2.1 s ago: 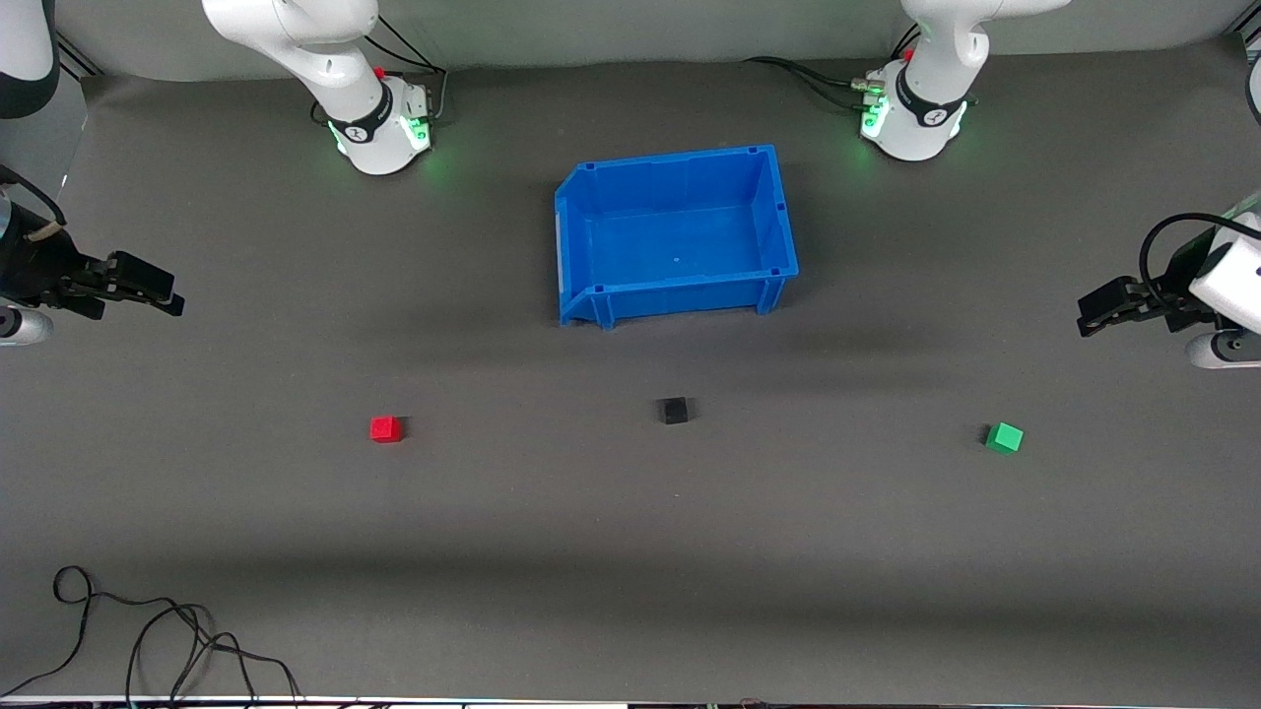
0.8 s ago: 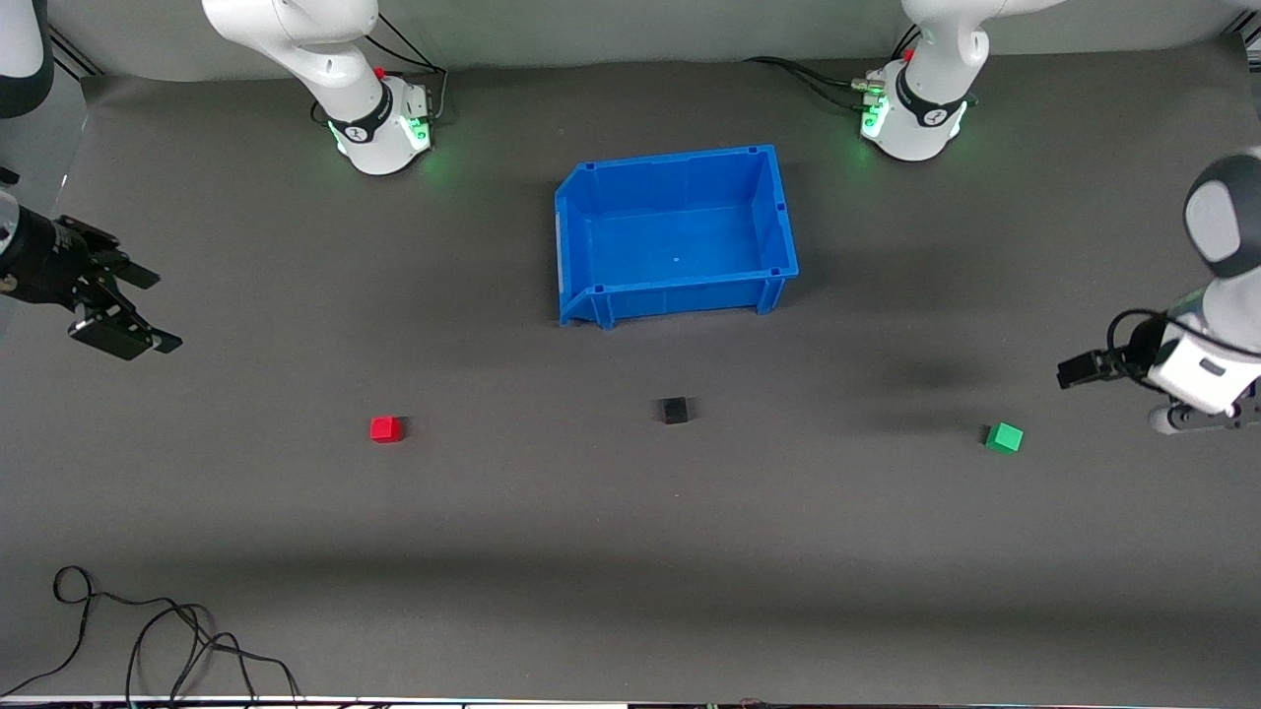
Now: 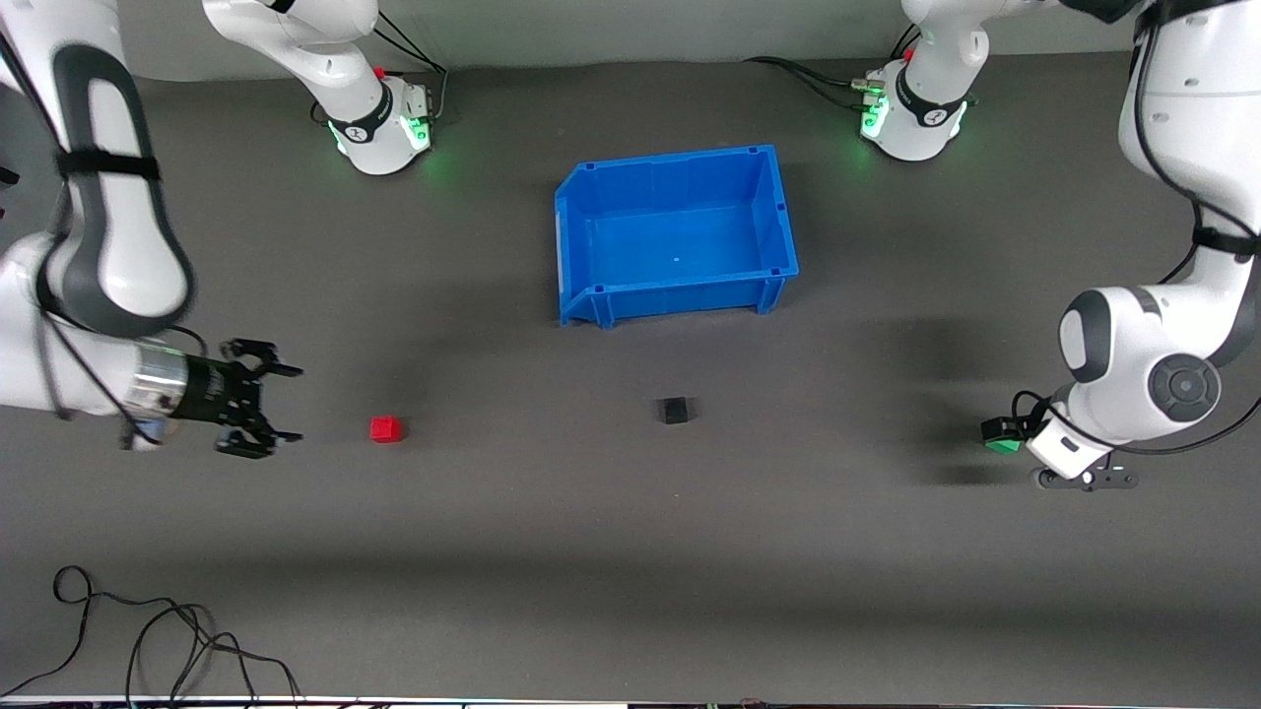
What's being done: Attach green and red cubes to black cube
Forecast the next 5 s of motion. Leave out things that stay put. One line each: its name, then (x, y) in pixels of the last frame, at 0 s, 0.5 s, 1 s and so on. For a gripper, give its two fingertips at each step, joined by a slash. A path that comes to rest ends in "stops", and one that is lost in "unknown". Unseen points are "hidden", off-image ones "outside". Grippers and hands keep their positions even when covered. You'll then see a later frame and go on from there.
red cube: (386, 427) (386, 427) (386, 427) (386, 427) (402, 428) (447, 431) (464, 428) (470, 426) (512, 425) (562, 424) (608, 409)
green cube: (1005, 437) (1005, 437) (1005, 437) (1005, 434) (1005, 431) (1005, 430) (1013, 426) (1007, 427) (958, 432) (900, 437) (815, 425)
robot's left gripper: (993, 435)/(1044, 434) (986, 446)/(1035, 446) (985, 449)/(1024, 450) (993, 452)/(1015, 452) (1002, 452)/(1007, 452) (987, 451)/(1024, 451) (1008, 434)/(1047, 432) (1003, 438)/(1027, 434) (1000, 455)/(1019, 449) (933, 459)/(946, 443) (822, 435)/(827, 415)
robot's right gripper: (300, 376)/(299, 436) (355, 399)/(354, 452) (382, 402)/(380, 452) (388, 417)/(387, 440) (391, 421)/(390, 442) (449, 423)/(448, 446) (469, 418)/(469, 442) (474, 416)/(474, 439) (481, 418)/(481, 441) (554, 422)/(552, 444) (611, 399)/(612, 421)

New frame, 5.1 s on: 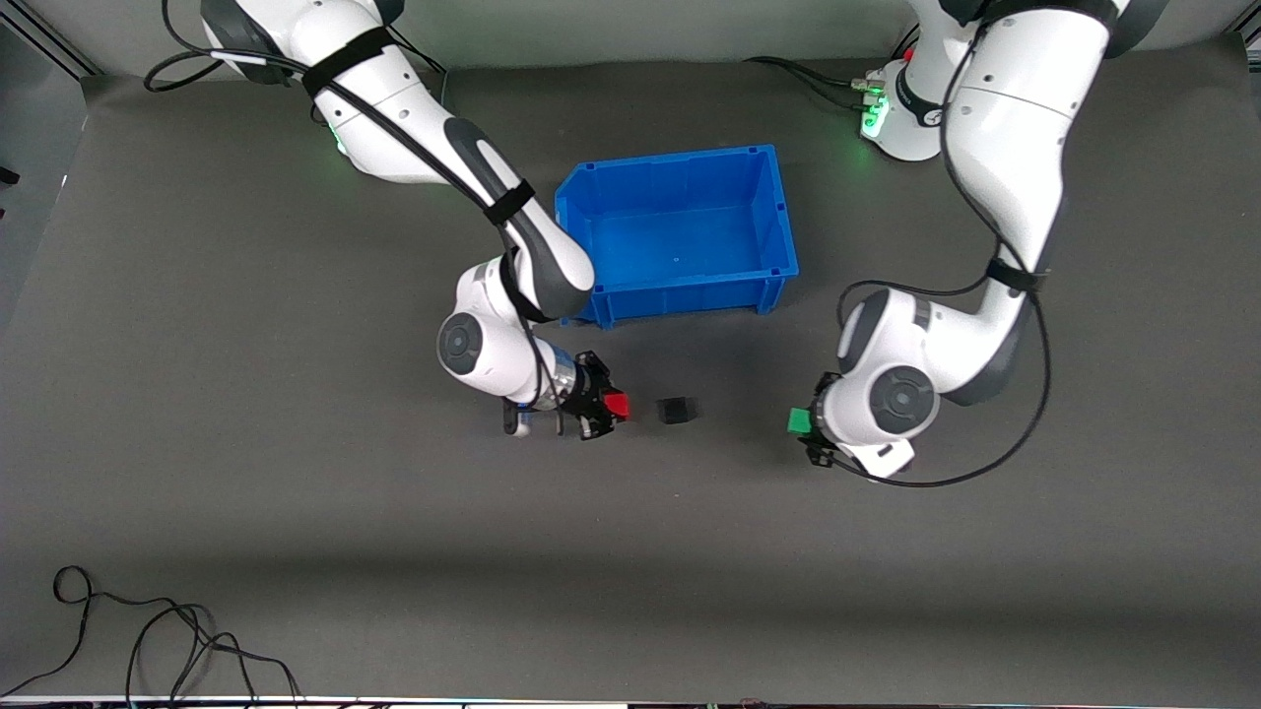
red cube: (615, 406) (633, 404) (638, 400) (649, 401) stops
green cube: (800, 421) (747, 421) (705, 414) (701, 411) stops
robot's left gripper: (812, 434)/(815, 414) (759, 434)/(757, 413) (717, 424)/(715, 405) (714, 423)/(711, 403) (707, 418)/(705, 399) (706, 424)/(703, 394) (736, 437)/(731, 382) (833, 428)/(854, 370) (1014, 411)/(1065, 372) (1073, 367)/(1146, 359) (1089, 334)/(1167, 328)
robot's right gripper: (617, 398)/(618, 419) (635, 394)/(638, 415) (637, 392)/(641, 412) (649, 391)/(653, 411) (650, 401)/(653, 421) (648, 398)/(651, 435) (584, 415)/(598, 463) (414, 429)/(447, 474) (273, 399)/(319, 436) (178, 323)/(235, 352) (112, 317)/(180, 324)

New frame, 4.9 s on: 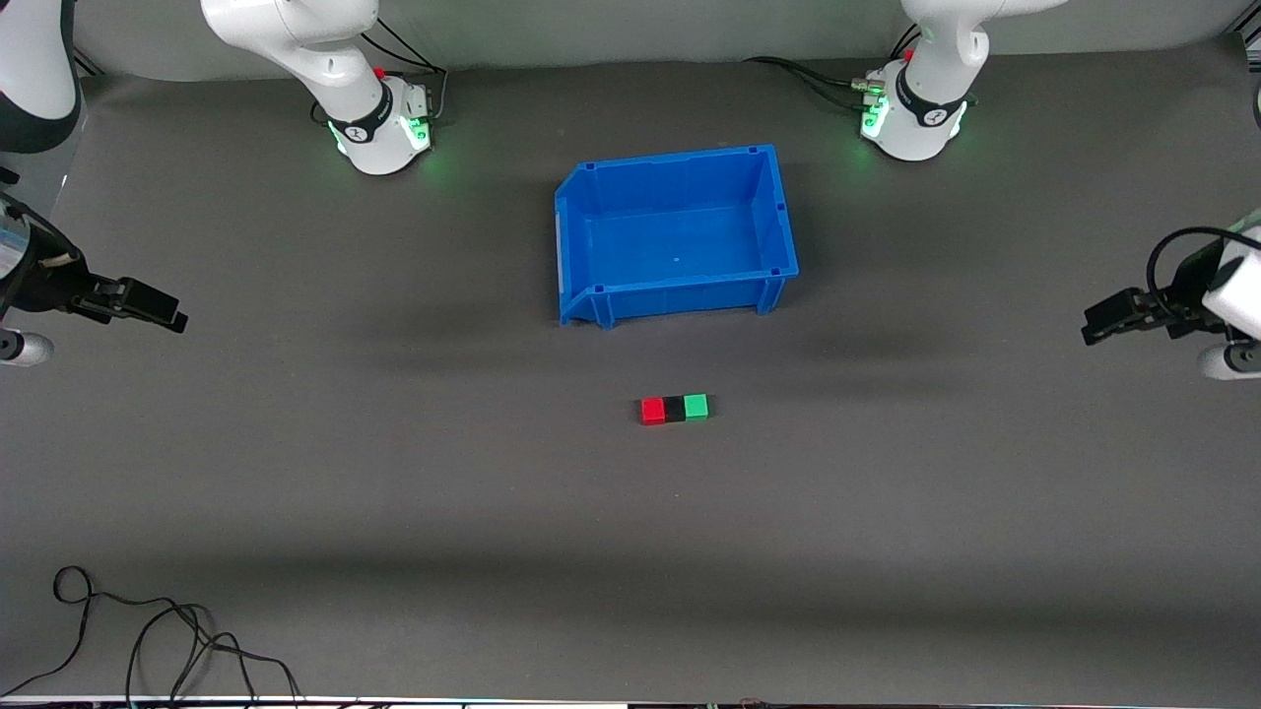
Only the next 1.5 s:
robot's left gripper: (1089, 339)/(1167, 332) (1073, 322)/(1150, 316) stops
robot's right gripper: (114, 316)/(181, 326) (101, 309)/(176, 304) (104, 302)/(178, 296) (106, 298)/(180, 293)

